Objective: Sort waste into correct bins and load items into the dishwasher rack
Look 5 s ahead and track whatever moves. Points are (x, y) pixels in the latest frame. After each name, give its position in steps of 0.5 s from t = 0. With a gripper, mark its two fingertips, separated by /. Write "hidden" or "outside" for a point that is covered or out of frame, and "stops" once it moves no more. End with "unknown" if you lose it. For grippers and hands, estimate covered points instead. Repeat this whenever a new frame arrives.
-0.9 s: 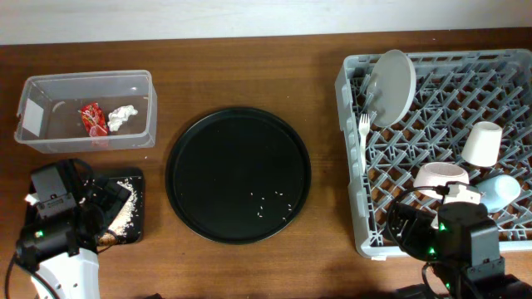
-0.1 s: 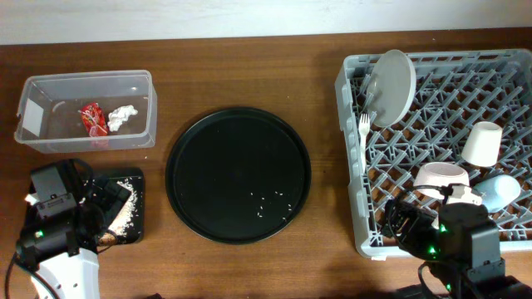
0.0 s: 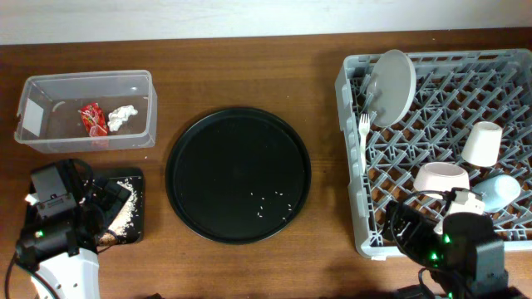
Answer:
robot's left gripper: (88, 233)/(115, 192) (88, 233)/(115, 192) (88, 233)/(115, 192) (88, 233)/(115, 192) (88, 233)/(115, 192) (87, 241)/(115, 200) (131, 180)/(169, 166) (156, 197)/(193, 195) (171, 189)/(212, 200) (157, 187)/(201, 194) (144, 189)/(188, 190)
robot's right gripper: (389, 204)/(430, 222) (371, 183)/(408, 182) (384, 174)/(426, 173) (377, 182)/(421, 177) stops

